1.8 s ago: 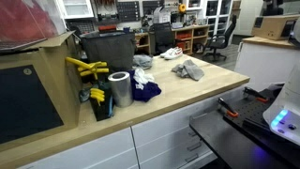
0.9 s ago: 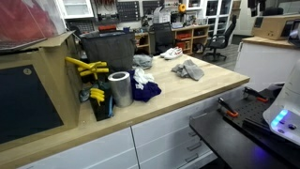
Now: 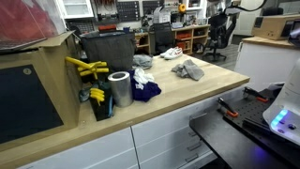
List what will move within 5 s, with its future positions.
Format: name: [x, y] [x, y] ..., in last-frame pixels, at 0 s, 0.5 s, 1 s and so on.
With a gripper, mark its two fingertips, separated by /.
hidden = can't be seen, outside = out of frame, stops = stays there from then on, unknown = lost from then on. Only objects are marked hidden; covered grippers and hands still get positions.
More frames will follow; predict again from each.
grey cloth: [188, 70] [188, 70] [188, 70] [188, 70] [188, 70] [187, 68] [186, 65] [181, 62] [175, 57] [173, 49] [178, 40]
gripper: [223, 44]/[217, 47] [212, 58]/[206, 61] [203, 68]/[198, 71] [196, 74]/[193, 78] [194, 76]/[193, 77] [192, 68]/[192, 68] [186, 52]/[186, 52] [181, 43]/[181, 43] [177, 29]/[176, 29] [175, 17]/[175, 17] [180, 6]/[180, 6]

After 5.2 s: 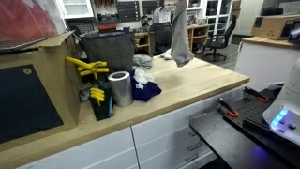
grey cloth: [180, 37] [191, 32] [192, 40] [193, 48] [183, 59] [179, 63] [178, 65] [175, 69] [176, 71] stops
gripper: outside outside [195, 8]/[195, 8] [194, 19]/[194, 19] [182, 33]/[182, 33] [171, 45]/[171, 45] [169, 48]/[169, 48] [165, 50]/[165, 50] [166, 43]/[164, 45] [186, 39]/[181, 42] [195, 52]/[188, 55]

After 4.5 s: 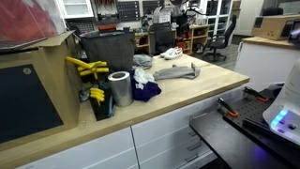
grey cloth: [177, 72] [177, 72] [177, 72] [177, 72] [178, 72] [180, 72] [187, 73] [193, 73] stops
gripper: [187, 39]/[182, 42] [195, 52]/[188, 55] [198, 62]/[190, 65] [199, 67]/[195, 69] [198, 68]/[198, 68] [204, 66]/[204, 66] [221, 64]/[221, 64] [225, 61]/[221, 63] [217, 55]/[211, 60] [204, 57]/[201, 61] [197, 60]/[195, 63]

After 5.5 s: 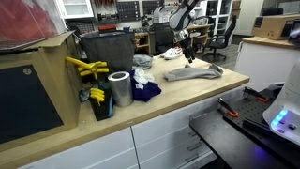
grey cloth: [193, 73] [193, 73] [193, 73] [193, 73] [192, 71] [188, 68] [186, 71] stops
gripper: [194, 60]/[191, 63] [191, 62]/[188, 65] [190, 66]/[188, 68] [188, 66]/[188, 66] [185, 59]/[184, 60] [179, 42]/[178, 43] [175, 39]/[174, 42] [178, 41]/[176, 46] [187, 46]/[187, 49] [199, 56]/[201, 59] [202, 65]/[205, 69]

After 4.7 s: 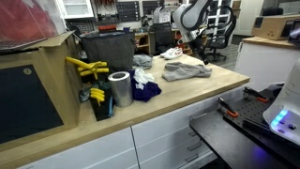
grey cloth: [186, 71] [186, 71] [186, 71] [186, 71] [186, 71] [186, 71] [186, 71] [182, 72] [181, 72] stops
gripper: [202, 60]/[206, 64] [199, 67]/[199, 71] [188, 69]/[183, 71] [180, 73]/[173, 75] [173, 76]/[167, 76] [170, 77]/[169, 77] [165, 77]/[165, 77] [158, 76]/[157, 76] [152, 73]/[152, 72] [152, 69]/[149, 68] [159, 61]/[150, 59]

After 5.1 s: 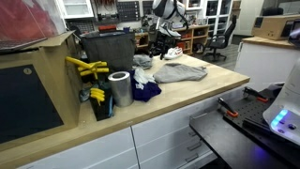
gripper: [161, 60]/[151, 58] [176, 59]/[171, 59] [180, 60]/[180, 60] [184, 64]/[184, 64] [186, 67]/[186, 67] [186, 68]/[186, 68] [187, 67]/[187, 67] [192, 64]/[192, 64] [193, 61]/[193, 61] [186, 64]/[186, 64] [189, 68]/[189, 68]

